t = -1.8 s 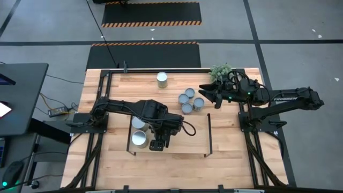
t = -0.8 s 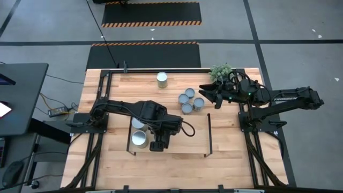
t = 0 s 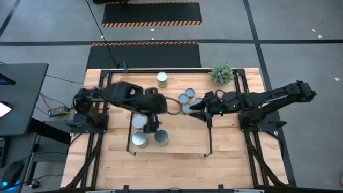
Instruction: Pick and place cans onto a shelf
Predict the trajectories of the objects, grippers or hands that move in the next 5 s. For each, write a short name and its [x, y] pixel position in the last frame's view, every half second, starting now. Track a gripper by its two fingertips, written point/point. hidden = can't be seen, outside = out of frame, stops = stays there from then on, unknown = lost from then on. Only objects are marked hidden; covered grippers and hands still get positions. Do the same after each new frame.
robot's left gripper: [161, 106]/[162, 122] [157, 94]/[157, 108] [151, 93]/[151, 105] [147, 92]/[147, 103] [147, 92]/[147, 103] [147, 92]/[146, 103] [147, 92]/[146, 103] [147, 92]/[146, 103] [145, 104]/[143, 115] [142, 94]/[141, 103] [132, 78]/[133, 84]
robot's right gripper: [188, 115]/[189, 109] [175, 127]/[176, 120] [169, 137]/[171, 130] [165, 137]/[166, 130] [165, 138]/[166, 130] [162, 128]/[164, 121] [161, 131]/[163, 123] [161, 132]/[162, 125] [166, 128]/[167, 120] [174, 101]/[176, 94] [180, 64]/[183, 56]

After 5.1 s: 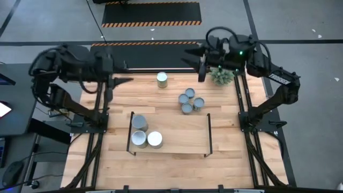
large silver-topped can: [162, 80] [162, 80] [162, 80] [162, 80] [162, 80] [162, 80] [162, 80] [161, 80] [160, 86] [159, 111] [158, 119]
robot's left gripper: [133, 72]/[133, 78] [142, 75]/[142, 80] [131, 85]/[132, 89] [129, 90]/[130, 94] stops
robot's right gripper: [181, 59]/[184, 50] [170, 61]/[172, 54] [160, 74]/[163, 67] [156, 76]/[160, 67] [156, 80]/[159, 70] [158, 81]/[161, 70] [159, 84]/[162, 74] [160, 83]/[162, 75] [155, 88]/[159, 79] [157, 120]/[159, 108] [155, 124]/[156, 112]

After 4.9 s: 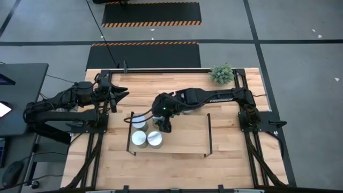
large silver-topped can: [158, 118] [158, 121] [158, 120] [158, 120] [158, 120] [158, 120] [158, 120] [156, 122] [155, 124] stops
robot's right gripper: [156, 124]/[157, 112] [155, 127]/[156, 114] [155, 127]/[156, 113] [153, 124]/[153, 110] [156, 107]/[160, 94] [164, 106]/[167, 96] [162, 112]/[165, 103] [161, 119]/[163, 109] [165, 111]/[168, 101] [169, 104]/[171, 94] [176, 100]/[178, 91]

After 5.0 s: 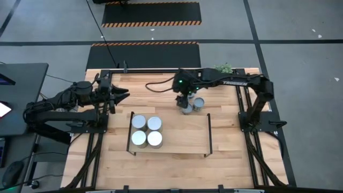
small grey can: [198, 104] [198, 104] [198, 104] [198, 104] [198, 104] [198, 104] [198, 103] [197, 100] [195, 93] [189, 95] [183, 115]
robot's right gripper: [176, 100]/[178, 91] [188, 97]/[191, 87] [191, 99]/[196, 90] [195, 101]/[200, 91] [202, 104]/[206, 93] [202, 108]/[205, 98] [196, 109]/[199, 99] [194, 106]/[197, 98] [193, 95]/[195, 87] [184, 96]/[185, 87] [183, 121]/[183, 111]

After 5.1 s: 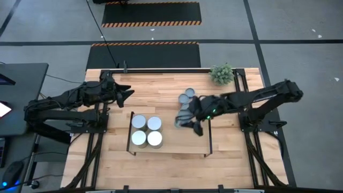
small grey can: [182, 119] [175, 135] [174, 141] [174, 140] [174, 138] [174, 136] [173, 136] [171, 138] [170, 139] stops
robot's left gripper: [132, 86]/[135, 90] [132, 88]/[135, 92] [133, 89]/[136, 94] [133, 90]/[136, 94] [133, 90]/[136, 95] stops
robot's right gripper: [181, 126]/[181, 115] [172, 145]/[172, 134] [173, 149]/[171, 138] [177, 149]/[174, 135] [180, 146]/[176, 131] [181, 135]/[179, 120] [178, 131]/[177, 117] [174, 130]/[171, 116] [171, 132]/[169, 118] [174, 118]/[174, 103] [183, 101]/[186, 90]

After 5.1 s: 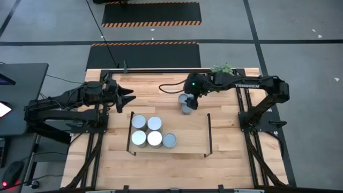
small grey can: [183, 100] [183, 100] [183, 100] [184, 100] [184, 100] [184, 100] [184, 96] [184, 106] [184, 118] [187, 124] [187, 128]
robot's right gripper: [185, 101]/[188, 90] [180, 98]/[184, 89] [177, 100]/[180, 89] [181, 104]/[184, 94] [183, 105]/[185, 95] [183, 104]/[184, 96] [182, 98]/[184, 89] [181, 110]/[183, 100] [181, 124]/[184, 114] [185, 128]/[188, 118] [186, 137]/[188, 127]

